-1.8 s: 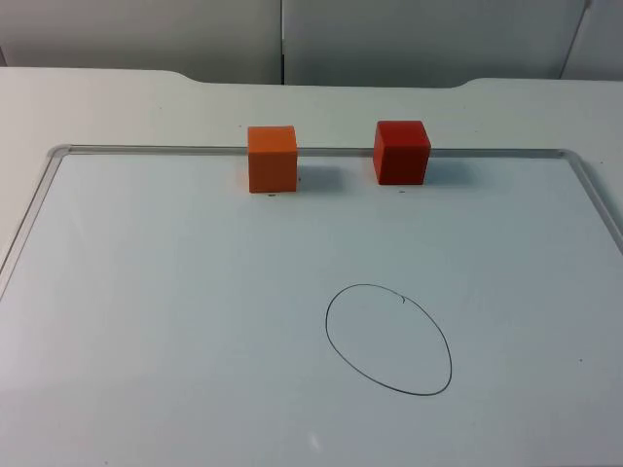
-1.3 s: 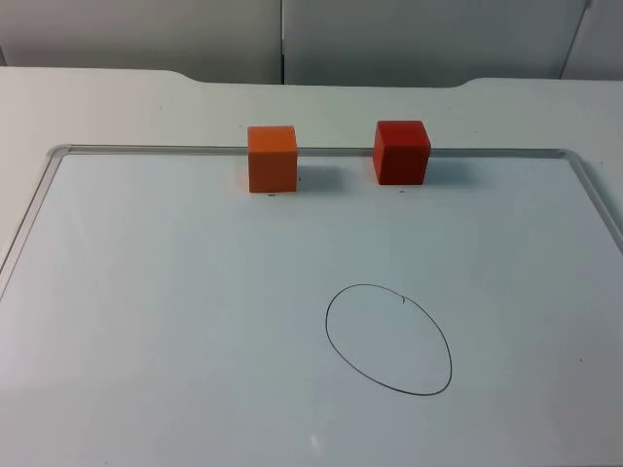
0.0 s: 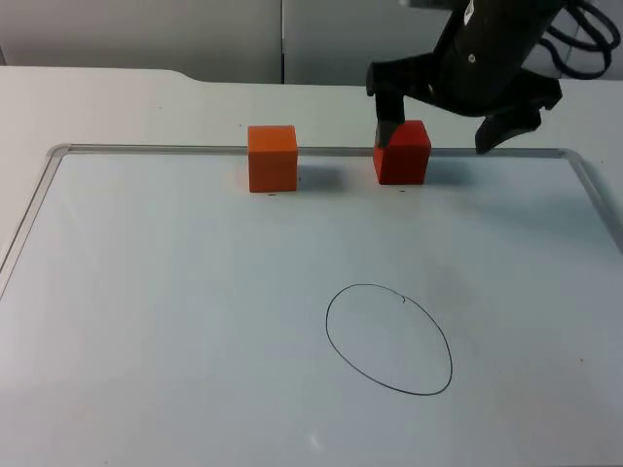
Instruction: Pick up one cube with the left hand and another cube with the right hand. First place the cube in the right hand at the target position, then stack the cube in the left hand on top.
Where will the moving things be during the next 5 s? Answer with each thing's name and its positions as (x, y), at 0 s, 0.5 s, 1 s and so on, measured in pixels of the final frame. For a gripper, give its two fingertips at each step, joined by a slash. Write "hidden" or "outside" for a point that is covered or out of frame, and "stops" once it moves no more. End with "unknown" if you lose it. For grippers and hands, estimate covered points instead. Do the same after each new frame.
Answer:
right gripper: (383, 147)/(480, 153) (364, 127)/(458, 135) (381, 145)/(445, 150) outside outside outside outside outside outside outside outside

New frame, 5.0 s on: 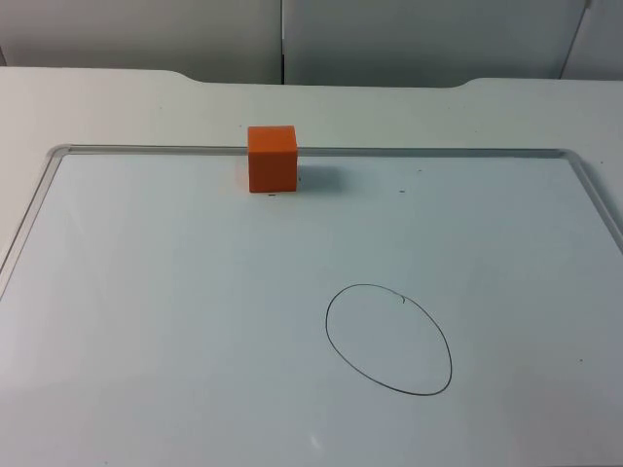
orange cube: (273, 159) (273, 159) (273, 159) (273, 159) (273, 159) (273, 159) (273, 159) (273, 159) (272, 159) (241, 164) (168, 172)
left gripper: outside outside outside outside (87, 2)/(191, 0) (186, 102)/(281, 138) (222, 134)/(314, 147) (232, 160)/(322, 159) (234, 162)/(309, 164) (210, 152)/(274, 159) (135, 151)/(212, 169)

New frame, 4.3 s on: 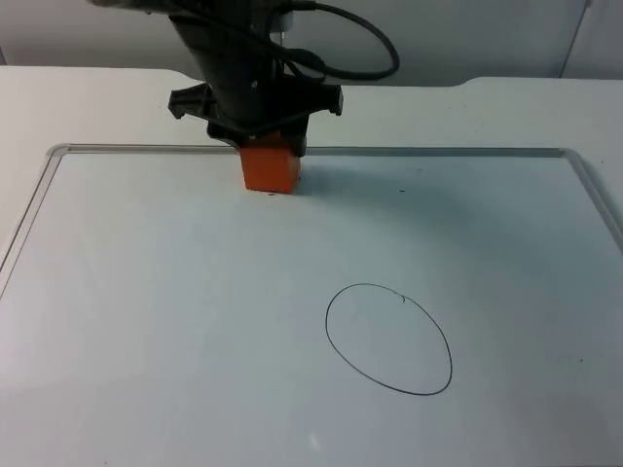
red cube: hidden hidden hidden hidden hidden (531, 146) (452, 238) (394, 312) (396, 313) (400, 318) (396, 322)
orange cube: (271, 161) (197, 169) (124, 177) (51, 185) hidden hidden hidden hidden hidden hidden hidden
left gripper: (240, 152)/(299, 156) (165, 151)/(237, 165) (90, 151)/(174, 174) (15, 151)/(112, 184) outside outside outside outside outside outside outside
right gripper: outside outside outside outside outside (509, 153)/(579, 122) (428, 245)/(491, 216) (369, 320)/(427, 292) (371, 322)/(428, 293) (375, 330)/(432, 300) (371, 337)/(429, 306)

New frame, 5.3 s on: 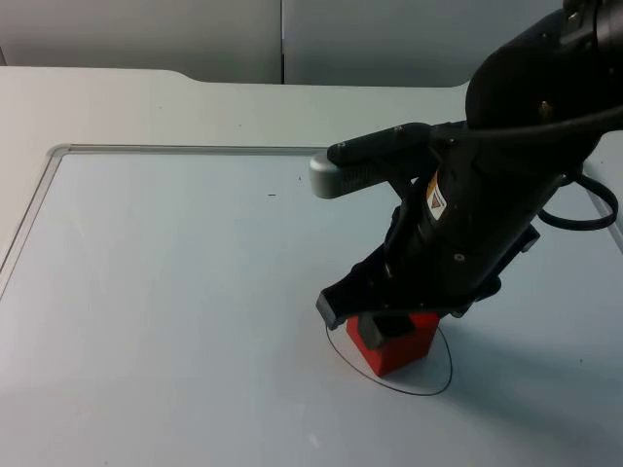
orange cube: hidden hidden hidden hidden (242, 190) (340, 215) (373, 244) (394, 262) (399, 265) (400, 268) (398, 275)
left gripper: outside outside outside outside (212, 161)/(291, 202) (313, 193)/(378, 228) (347, 221)/(406, 257) (369, 240)/(424, 277) (373, 243)/(429, 279) (374, 246)/(431, 282) (372, 254)/(429, 291)
right gripper: (368, 342)/(425, 311) (363, 362)/(447, 326) (352, 261)/(476, 214) outside outside outside outside outside outside outside outside

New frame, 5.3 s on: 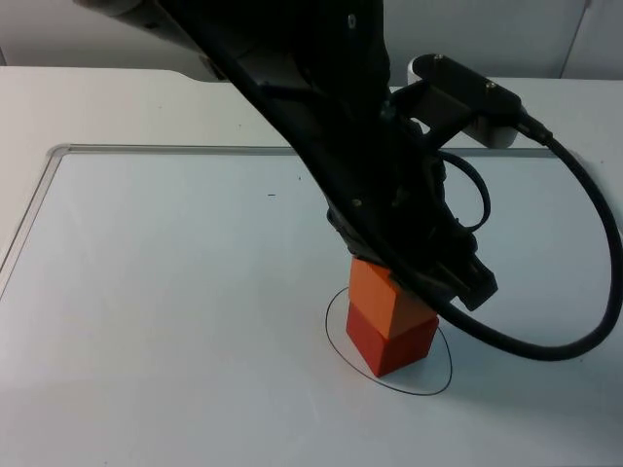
left gripper: (373, 263)/(430, 300) (369, 261)/(433, 303) (357, 242)/(443, 297) outside outside outside outside outside outside outside outside

